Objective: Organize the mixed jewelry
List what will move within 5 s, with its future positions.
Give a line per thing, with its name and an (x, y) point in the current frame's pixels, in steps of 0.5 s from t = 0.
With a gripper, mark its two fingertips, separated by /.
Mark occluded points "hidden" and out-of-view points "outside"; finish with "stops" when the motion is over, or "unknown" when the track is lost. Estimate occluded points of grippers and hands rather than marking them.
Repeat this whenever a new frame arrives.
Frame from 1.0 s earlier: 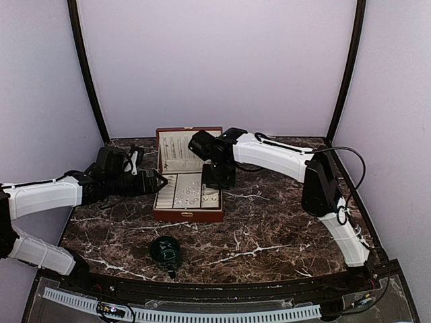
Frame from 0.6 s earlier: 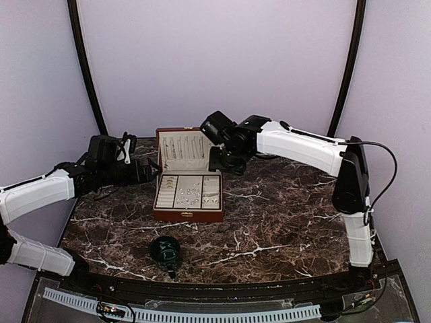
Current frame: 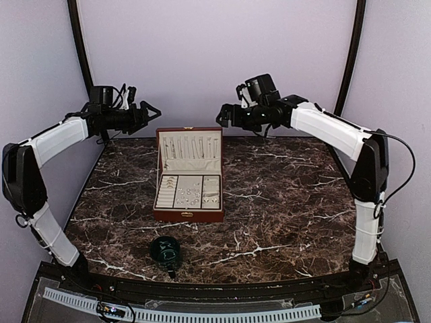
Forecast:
red-brown jewelry box: (189, 176) (189, 176) (188, 185) (188, 191) (188, 194) stops
robot's left gripper: (148, 123)/(161, 114) (160, 124)/(170, 117) (164, 133)/(168, 128) (142, 164)/(150, 158) (142, 205)/(153, 196) (146, 209)/(153, 203) (147, 210)/(154, 205) (140, 178)/(153, 174) (102, 168)/(118, 162) (87, 184)/(105, 179) (95, 174)/(113, 172)
robot's right gripper: (216, 121)/(240, 125) (206, 127)/(223, 131) (202, 134)/(213, 138) (209, 145)/(224, 149) (217, 195)/(236, 202) (217, 202)/(230, 207) (217, 203)/(230, 207) (219, 183)/(241, 186) (277, 161)/(298, 166) (330, 165)/(351, 173) (329, 171)/(351, 175)

